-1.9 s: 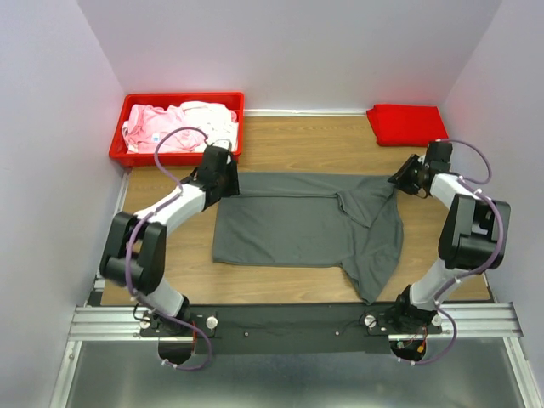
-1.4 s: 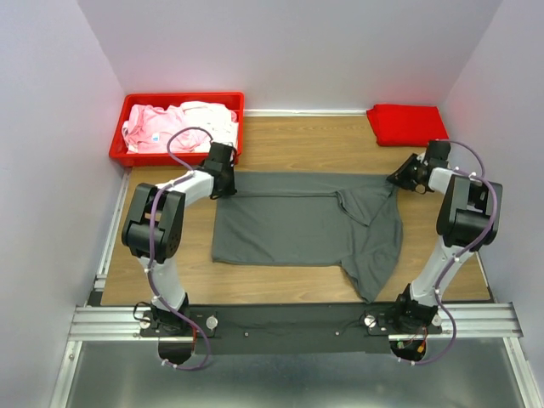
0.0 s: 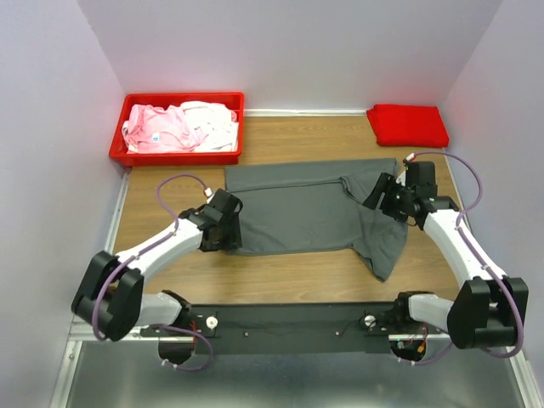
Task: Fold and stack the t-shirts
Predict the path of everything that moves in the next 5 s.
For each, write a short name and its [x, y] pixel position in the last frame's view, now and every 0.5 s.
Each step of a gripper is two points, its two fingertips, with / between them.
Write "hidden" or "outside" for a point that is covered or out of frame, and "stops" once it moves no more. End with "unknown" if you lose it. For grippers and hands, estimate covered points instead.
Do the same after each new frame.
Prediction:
dark grey t-shirt: [320, 210] [320, 210] [320, 210] [321, 210] [322, 211] [323, 212] [324, 208] [325, 202] [324, 197] stops
robot's left gripper: [218, 248]/[237, 246] [224, 251]/[234, 250] [231, 250]/[231, 250] [233, 245]/[233, 245] [233, 244]/[233, 244] [232, 245]/[232, 245] [230, 242]/[230, 242] [232, 227]/[232, 227] [233, 215]/[233, 215] stops
robot's right gripper: [365, 203]/[384, 211] [366, 206]/[385, 214] [376, 217]/[399, 229] [398, 235]/[413, 248] [398, 235]/[407, 243] [403, 240]/[403, 240] [413, 234]/[413, 234] [412, 216]/[412, 216] [408, 203]/[408, 203] [407, 196]/[407, 196] [401, 197]/[404, 200]

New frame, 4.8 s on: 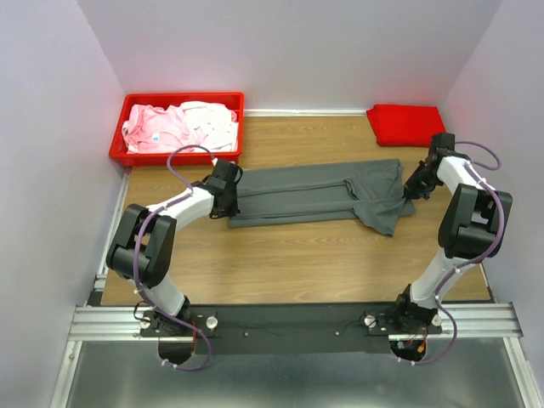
robot's left gripper: [232, 213]/[232, 213] [221, 208]/[239, 206] [201, 194]/[222, 192] [196, 191]/[217, 188] [196, 190]/[218, 187] [197, 191]/[218, 189] [198, 193]/[219, 191] [198, 193]/[219, 191] [207, 195]/[226, 194] [246, 211]/[252, 211] [246, 221]/[251, 221]
robot's right gripper: [405, 198]/[405, 198] [399, 185]/[413, 193] [383, 217]/[398, 227] [381, 231]/[390, 238] [383, 211]/[383, 211] [375, 168]/[375, 168] [370, 159]/[372, 161] [355, 157]/[365, 162] [332, 183]/[340, 186] [289, 206]/[292, 206] [274, 214]/[277, 214]

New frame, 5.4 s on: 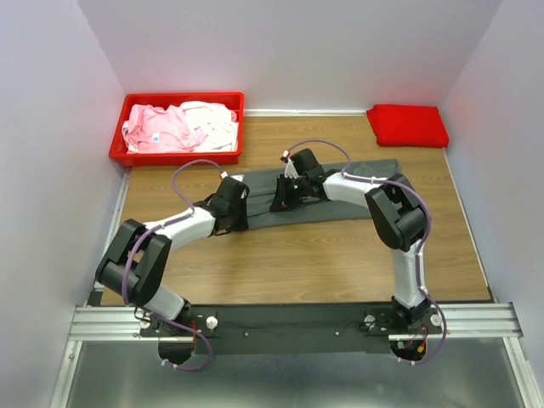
dark grey t-shirt: [320, 195] [318, 196] [316, 196] [314, 197] [314, 197] stops
robot's left gripper: [243, 226]/[247, 226] [239, 231]/[244, 231] [237, 234]/[242, 234] [235, 237]/[240, 237] [231, 201]/[238, 200] [231, 217]/[237, 216] [227, 224]/[232, 223] [225, 228]/[231, 227] stops
robot's right gripper: [271, 210]/[273, 210] [267, 188]/[270, 188] [271, 219]/[273, 219] [288, 184]/[290, 184] [312, 185]/[314, 185] [338, 213]/[340, 214] [345, 203]/[347, 205] [338, 188]/[340, 189] [333, 170]/[337, 172] [336, 175]/[341, 176] [339, 177]/[339, 177]

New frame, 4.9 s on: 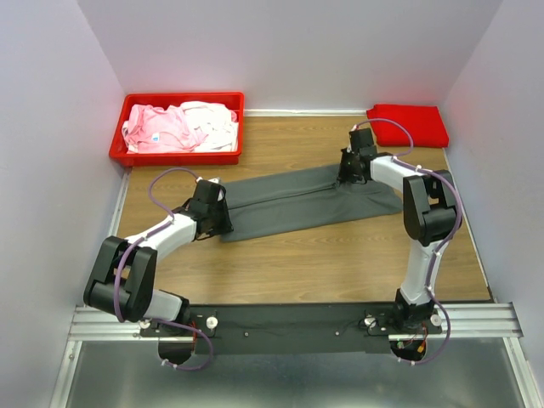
dark grey t-shirt: [310, 200] [310, 197] [310, 197] [310, 197] [311, 196] [310, 196] [305, 196] [301, 196] [306, 189] stops
robot's left gripper: [227, 229]/[233, 228] [228, 230]/[234, 229] [225, 208]/[234, 207] [228, 229]/[235, 229] [225, 231]/[235, 229] [243, 186]/[257, 186] [246, 207]/[258, 208] [261, 246]/[272, 246] [301, 240]/[312, 240] [277, 219]/[290, 220] [254, 247]/[267, 247]
robot's right gripper: [338, 178]/[338, 178] [340, 165]/[342, 166] [366, 173]/[373, 176] [390, 196]/[392, 198] [394, 188]/[398, 191] [375, 188]/[381, 193] [369, 189]/[374, 194] [341, 152]/[346, 156] [332, 131]/[337, 137] [350, 154]/[361, 162] [344, 254]/[353, 260]

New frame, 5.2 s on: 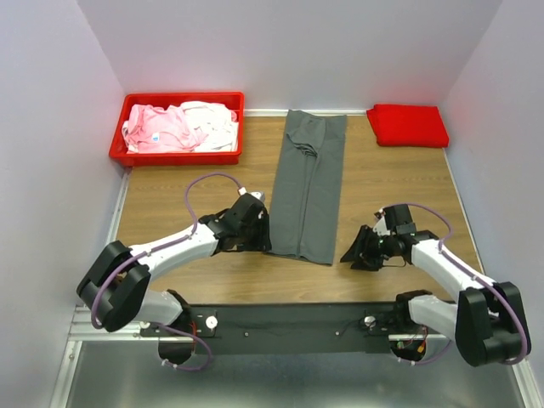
dark grey t-shirt: [307, 188] [307, 188] [307, 188] [307, 188] [307, 188] [306, 195] [296, 215] [295, 198] [294, 194] stops
robot's left gripper: [257, 246]/[271, 247] [260, 248]/[273, 249] [260, 249]/[272, 249] [264, 247]/[271, 248] [266, 249]/[270, 249] [269, 257]/[269, 257] [270, 288]/[270, 288] [269, 212]/[269, 212] [261, 200]/[261, 200] [264, 189]/[264, 189] [264, 194]/[264, 194]
robot's right gripper: [341, 260]/[350, 266] [327, 258]/[335, 264] [327, 259]/[330, 261] [329, 260]/[329, 260] [329, 260]/[329, 260] [330, 264]/[330, 264] [336, 280]/[336, 280] [330, 200]/[330, 200] [324, 186]/[324, 186] stops

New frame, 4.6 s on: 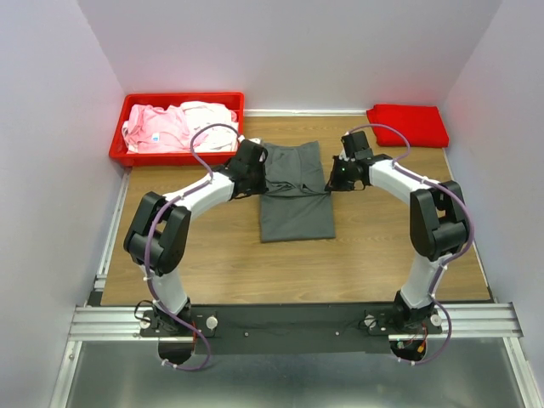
dark grey t-shirt: [294, 193] [294, 193] [294, 193] [295, 194] [294, 196] [290, 203] [288, 207] stops
robot's left gripper: [264, 189]/[264, 189] [263, 194]/[265, 194] [273, 190]/[281, 190] [285, 230]/[285, 230] [286, 233]/[286, 233] [275, 244]/[275, 244] [276, 245]/[276, 245] stops
robot's right gripper: [326, 189]/[326, 189] [325, 190]/[327, 190] [320, 177]/[327, 178] [308, 204]/[309, 204] [304, 173]/[305, 173] [285, 208]/[287, 208] [274, 218]/[275, 218] [283, 163]/[284, 163] [277, 219]/[279, 219] [273, 216]/[274, 216] [287, 172]/[289, 173]

